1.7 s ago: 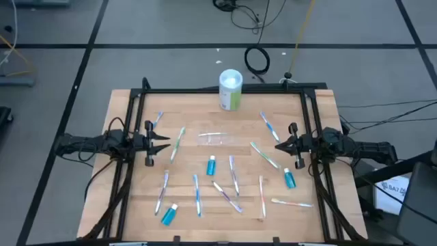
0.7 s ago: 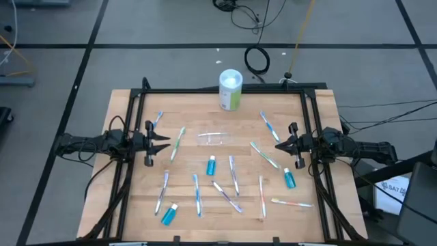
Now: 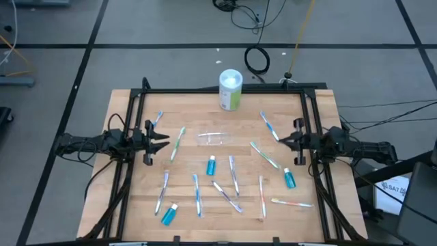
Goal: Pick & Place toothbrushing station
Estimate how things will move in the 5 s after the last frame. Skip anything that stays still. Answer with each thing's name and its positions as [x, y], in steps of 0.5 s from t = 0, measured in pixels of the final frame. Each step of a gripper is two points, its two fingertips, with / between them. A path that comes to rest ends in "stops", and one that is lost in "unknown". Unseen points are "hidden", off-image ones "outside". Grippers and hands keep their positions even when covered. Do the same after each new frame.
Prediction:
green and white toothbrush: [178, 145] [178, 145] [178, 145] [178, 145] [178, 145] [177, 145] [177, 142] [179, 131] [180, 119] [188, 112] [198, 115]
robot's left gripper: [170, 136]/[170, 142] [165, 120]/[167, 124] [174, 124]/[177, 130] [175, 134]/[179, 139] [176, 138]/[181, 142] [174, 139]/[179, 143] [176, 141]/[176, 141] [182, 134]/[183, 134] [183, 117]/[183, 117] [189, 111]/[189, 112] [204, 113]/[204, 113]
robot's right gripper: [279, 139]/[279, 139] [280, 122]/[281, 120] [273, 124]/[276, 117] [271, 124]/[274, 116] [270, 125]/[274, 116] [270, 125]/[274, 116] [270, 125]/[274, 116] [270, 125]/[274, 116] [270, 125]/[274, 116] [272, 124]/[276, 115] [272, 121]/[276, 113]

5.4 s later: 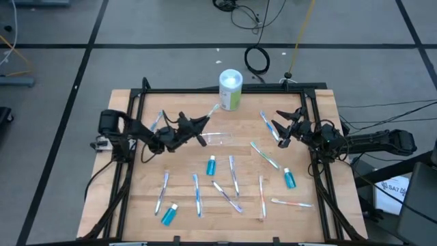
green and white toothbrush: [207, 118] [211, 119] [210, 124] [206, 126] stops
robot's left gripper: [209, 118]/[209, 118] [212, 119]/[213, 119] [210, 123]/[212, 124] [206, 122]/[209, 124] [202, 122]/[206, 124] [195, 120]/[202, 126] [186, 116]/[193, 121] [189, 122]/[194, 129] stops
robot's right gripper: [272, 121]/[276, 113] [271, 121]/[276, 113] [271, 122]/[275, 113] [271, 122]/[275, 113] [271, 122]/[275, 114] [271, 122]/[275, 114] [271, 122]/[275, 114] [263, 130]/[265, 122] [247, 159]/[247, 151] [265, 180]/[269, 173] [286, 173]/[292, 168]

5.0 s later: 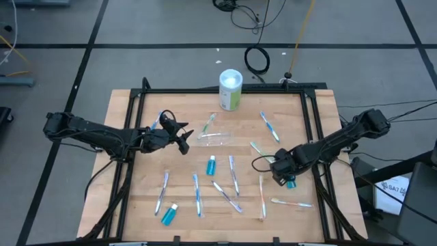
small blue mouthwash bottle: [290, 178] [290, 178] [290, 178] [289, 178] [274, 176] [244, 155] [225, 141] [221, 135] [218, 130] stops
robot's right gripper: [286, 173]/[292, 168] [285, 173]/[291, 168] [285, 173]/[290, 170] [285, 173]/[288, 170] [264, 170]/[266, 167] [238, 145]/[239, 139] [217, 133]/[218, 128] [213, 129]/[214, 125] [209, 126]/[211, 122] [211, 124]/[214, 120] [212, 125]/[215, 122]

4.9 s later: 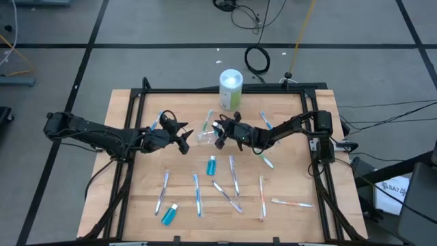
green and white toothbrush: [261, 155] [261, 155] [261, 155] [261, 155] [261, 155] [261, 155] [263, 152] [253, 147] [244, 142] [237, 131] [224, 124]
robot's right gripper: [212, 125]/[215, 121] [212, 126]/[216, 119] [214, 127]/[218, 119] [242, 136]/[247, 128] [248, 146]/[252, 139] [250, 148]/[254, 141] [253, 145]/[255, 142] [241, 141]/[242, 141] [233, 137]/[233, 137] [229, 125]/[230, 124] [217, 117]/[217, 117]

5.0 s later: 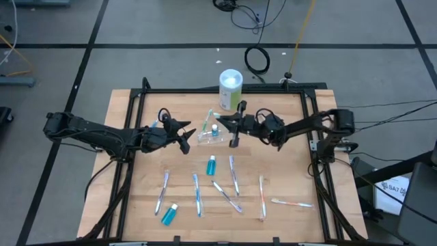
robot's left gripper: [191, 122]/[196, 129] [191, 122]/[196, 129] [192, 123]/[196, 130] [192, 123]/[196, 130] [191, 124]/[196, 131] [187, 127]/[192, 133] [170, 125]/[176, 129] [157, 116]/[164, 118] [155, 118]/[162, 120] [152, 122]/[159, 123] [155, 122]/[157, 122]
robot's right gripper: [217, 117]/[217, 117] [213, 110]/[214, 110] [219, 111]/[219, 110] [217, 114]/[219, 112] [217, 113]/[222, 106] [230, 130]/[233, 122] [233, 140]/[236, 131] stops

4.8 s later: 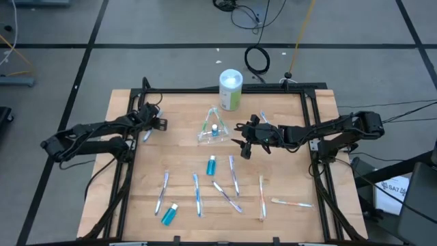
blue and white toothbrush: [153, 126] [168, 120] [184, 114] [192, 116] [200, 118] [206, 119] [205, 121] [203, 124] stops
robot's left gripper: [154, 121]/[158, 122] [159, 121]/[159, 121] [187, 109]/[187, 109] [189, 111]/[189, 111] [210, 113]/[210, 113] [210, 114]/[210, 114] [209, 121]/[209, 121] [204, 120]/[206, 121] [200, 118]/[205, 121] [199, 119]/[205, 122] [194, 120]/[201, 125]

